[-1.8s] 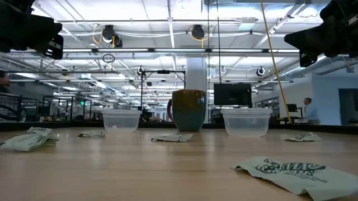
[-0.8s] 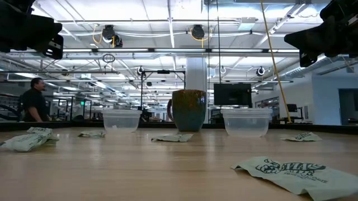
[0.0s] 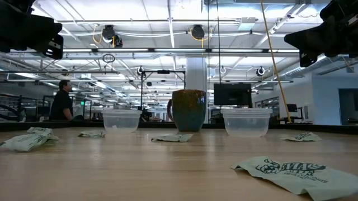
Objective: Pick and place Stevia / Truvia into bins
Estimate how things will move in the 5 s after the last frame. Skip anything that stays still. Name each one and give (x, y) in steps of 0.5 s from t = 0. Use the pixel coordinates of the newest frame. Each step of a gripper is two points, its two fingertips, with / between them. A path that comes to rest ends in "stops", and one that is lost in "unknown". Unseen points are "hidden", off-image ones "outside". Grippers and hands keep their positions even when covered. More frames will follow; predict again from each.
robot's left gripper: (59, 25)/(51, 20) (59, 25)/(51, 21) (59, 25)/(51, 21) (59, 25)/(51, 20) (59, 25)/(51, 21) (61, 26)/(54, 22) (61, 10)/(53, 3) outside (75, 14)/(71, 10) (82, 21)/(82, 17) (92, 34)/(92, 31)
robot's right gripper: (287, 42)/(287, 42) (287, 42)/(287, 42) (287, 42)/(287, 42) (287, 42)/(287, 42) (287, 42)/(287, 42) (287, 42)/(287, 42) (287, 39)/(287, 39) (289, 47)/(289, 47) (286, 62)/(282, 64) (282, 60)/(278, 63) (265, 61)/(262, 63)

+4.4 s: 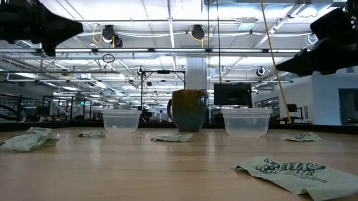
green sweetener packet: (40, 132) (40, 132) (40, 132) (40, 132) (41, 130) (39, 130) (56, 132) (56, 132) (63, 126) (79, 112) (111, 100)
robot's left gripper: (83, 27)/(82, 23) (90, 23)/(90, 20) (58, 95)/(59, 94) (23, 117)/(27, 117) (27, 130)/(32, 131) (33, 135)/(33, 135) (67, 117)/(67, 117) (57, 119)/(61, 119) (51, 133)/(57, 135) (75, 120)/(75, 120) (125, 84)/(125, 84)
robot's right gripper: (284, 66)/(280, 68) (269, 58)/(267, 60) (260, 70)/(257, 71) (260, 69)/(257, 70) (260, 69)/(257, 70) (260, 68)/(257, 69) (260, 68)/(257, 69) (263, 76)/(260, 76) (262, 71)/(259, 72) (260, 67)/(257, 69) (257, 60)/(255, 62)

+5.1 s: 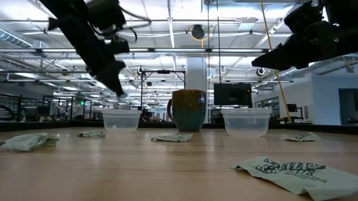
green sweetener packet: (119, 97) (118, 107) (117, 117) (116, 127) stops
green sweetener packet: (303, 137) (303, 137) (303, 137) (303, 137) (303, 137) (303, 137) (303, 137) (304, 137) (302, 131) (267, 106) (246, 97)
robot's left gripper: (123, 95)/(123, 95) (122, 120)/(122, 121) (121, 121)/(122, 122) (122, 119)/(125, 121) (135, 86)/(137, 86) (146, 63)/(148, 62) stops
robot's right gripper: (257, 60)/(255, 62) (258, 62)/(255, 63) (258, 65)/(256, 65) (257, 49)/(251, 51) (290, 73)/(278, 76) (308, 135)/(291, 130) (305, 138)/(292, 133) (308, 143)/(299, 141) (296, 136)/(296, 136) (248, 69)/(248, 69) (239, 94)/(239, 94)

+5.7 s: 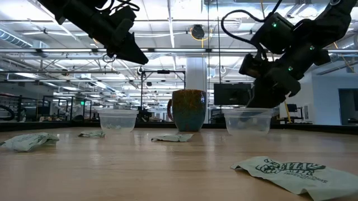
green sweetener packet: (248, 120) (249, 131) stops
green sweetener packet: (92, 134) (92, 134) (92, 134) (94, 134) (96, 134) (98, 134) (91, 134) (77, 135) (77, 135) (83, 129) (99, 114)
robot's left gripper: (146, 62)/(148, 61) (146, 62)/(148, 61) (145, 63)/(147, 61) (99, 90)/(99, 86) (84, 119)/(86, 118) (89, 133)/(91, 134) (89, 134)/(89, 134) (108, 110)/(108, 110) (81, 119)/(82, 117) (79, 141)/(78, 142) (93, 119)/(93, 119)
robot's right gripper: (245, 117)/(245, 117) (242, 115)/(241, 116) (233, 83)/(232, 85) (237, 69)/(235, 71) (238, 71)/(237, 73) stops

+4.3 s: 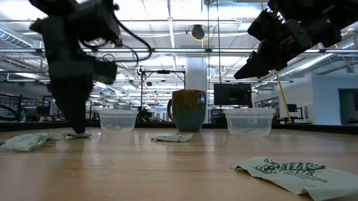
green sweetener packet: (77, 135) (92, 120) (108, 105) (119, 104) (123, 124) (122, 125) stops
green sweetener packet: (173, 138) (173, 138) (173, 138) (173, 138) (173, 138) (173, 138) (173, 138) (173, 138) (174, 129) (174, 119) (199, 114)
robot's left gripper: (80, 133)/(81, 132) (83, 136)/(83, 136) (113, 91)/(113, 91) (126, 106)/(126, 107) (128, 115)/(129, 116) (144, 76)/(145, 76) (150, 63)/(152, 61) stops
robot's right gripper: (240, 74)/(238, 75) (239, 73)/(238, 75) (239, 72)/(237, 74) (237, 69)/(235, 71) (233, 74)/(231, 76) (214, 65)/(209, 68) (197, 112)/(193, 113) (201, 136)/(197, 135) (199, 135)/(196, 134) (197, 129)/(197, 129) (232, 77)/(232, 77)

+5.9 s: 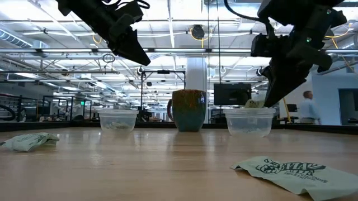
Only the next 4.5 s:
green sweetener packet: (248, 132) (255, 132) stops
green sweetener packet: (255, 107) (260, 126) (258, 128) stops
green sweetener packet: (29, 142) (29, 142) (29, 142) (29, 142) (29, 142) (30, 144) (70, 140) (109, 130) (121, 114) (120, 103)
clear plastic bin: (249, 122) (257, 121) stops
robot's left gripper: (148, 63)/(150, 62) (148, 63)/(150, 62) (149, 63)/(150, 59) (112, 64)/(107, 51) (73, 111)/(70, 104) (38, 149)/(27, 146) (74, 144)/(67, 146) (107, 137)/(107, 138) (128, 99)/(128, 100) (119, 114)/(119, 114)
robot's right gripper: (269, 102)/(269, 102) (271, 111)/(270, 111) (247, 96)/(246, 96) (244, 93)/(243, 93) (238, 88)/(237, 88) (228, 77)/(228, 77) stops

